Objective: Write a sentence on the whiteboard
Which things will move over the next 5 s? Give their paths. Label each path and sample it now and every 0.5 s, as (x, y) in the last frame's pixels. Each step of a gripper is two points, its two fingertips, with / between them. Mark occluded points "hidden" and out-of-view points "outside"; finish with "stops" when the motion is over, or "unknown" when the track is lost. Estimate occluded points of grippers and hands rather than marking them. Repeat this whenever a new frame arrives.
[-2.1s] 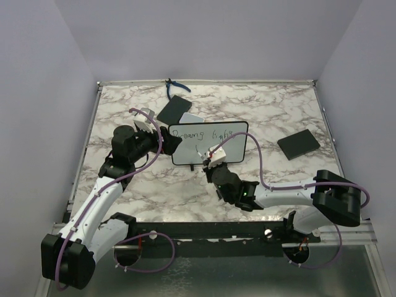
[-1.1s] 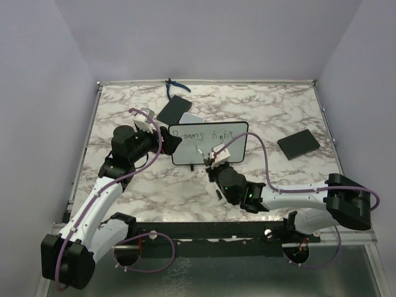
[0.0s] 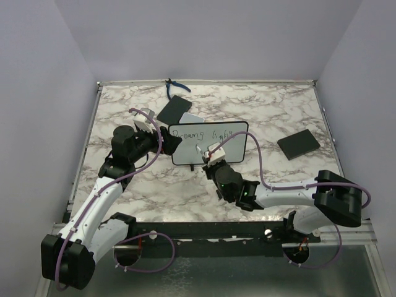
white marker pen: (205, 156) (206, 155) (208, 156) (206, 158) (207, 159) (209, 159) (213, 158) (213, 158) (213, 159) (213, 159) (210, 160)
robot's right gripper: (204, 155)/(205, 155) (206, 154)/(207, 153) (208, 156)/(209, 155) (207, 157)/(208, 157) (205, 158)/(206, 157) (205, 157)/(207, 157) (212, 157)/(213, 156) (213, 157)/(214, 157) (212, 159)/(213, 158) (212, 157)/(214, 156) (209, 157)/(210, 157)

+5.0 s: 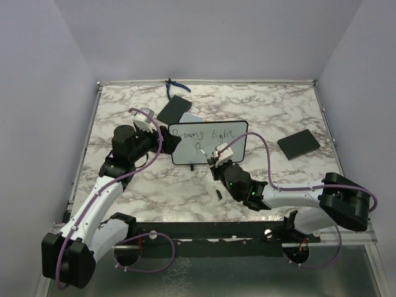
white marker pen: (210, 160) (211, 161) (213, 161) (213, 159) (213, 160) (215, 160) (218, 159) (216, 160) (217, 158) stops
robot's right gripper: (209, 157)/(210, 157) (210, 159)/(211, 159) (213, 158)/(214, 157) (213, 158)/(214, 157) (213, 159)/(214, 159) (215, 159)/(216, 159) (217, 158)/(219, 157) (215, 158)/(216, 157) (214, 157)/(216, 156) stops

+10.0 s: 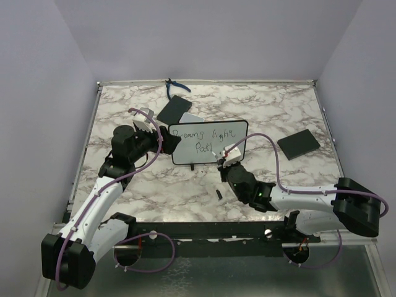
white marker pen: (220, 161) (221, 159) (223, 159) (223, 161) (224, 161) (227, 159) stops
robot's right gripper: (219, 159)/(220, 159) (221, 156)/(222, 156) (222, 158)/(224, 157) (223, 160)/(224, 160) (223, 161)/(225, 161) (225, 157)/(226, 157) (228, 158)/(230, 157) (230, 155)/(232, 155) (228, 157)/(230, 156) stops

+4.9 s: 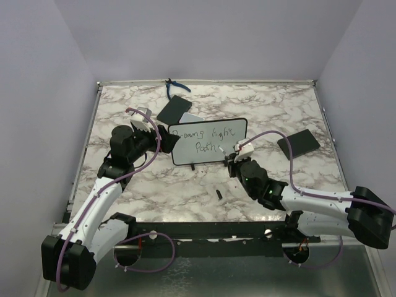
white marker pen: (228, 157) (229, 158) (229, 159) (229, 161) (228, 159) (231, 160) (233, 161) (232, 160) (231, 161) (231, 160) (241, 158)
robot's left gripper: (160, 131)/(178, 136) (160, 131)/(177, 135) (160, 131)/(178, 135) (160, 131)/(178, 135) (160, 131)/(178, 135) (160, 131)/(178, 135) (160, 131)/(178, 135) (160, 131)/(178, 135) (160, 131)/(177, 135) (157, 130)/(175, 135) (161, 140)/(180, 146)
robot's right gripper: (227, 155)/(229, 155) (227, 156)/(229, 155) (229, 157)/(230, 157) (228, 159)/(229, 159) (226, 158)/(228, 158) (232, 158)/(234, 157) (231, 159)/(233, 158) (231, 159)/(232, 158) (230, 159)/(232, 158) (229, 159)/(230, 158) (238, 158)/(239, 158)

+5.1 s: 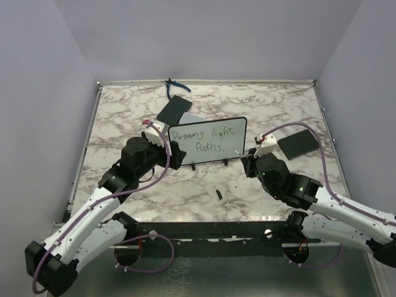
white marker pen: (244, 158) (265, 158) (271, 155) (272, 156) (272, 156) (272, 156) (272, 156) (270, 158) (257, 166) (236, 180) (233, 189)
robot's left gripper: (167, 145)/(185, 152) (202, 175)/(215, 190) (211, 193)/(226, 201) (215, 195)/(230, 198) (228, 190)/(239, 195) (221, 194)/(229, 203) (226, 194)/(230, 200) (224, 197)/(224, 199) (211, 189)/(212, 190) (205, 186)/(206, 187) (206, 189)/(207, 191)
robot's right gripper: (244, 157)/(245, 157) (266, 156)/(267, 156) (269, 151)/(271, 151) (269, 151)/(271, 151) (269, 152)/(271, 152) (269, 152)/(270, 152) (269, 152)/(270, 152) (269, 153)/(271, 154) (251, 161)/(253, 161) (241, 180)/(242, 179) (238, 188)/(238, 187)

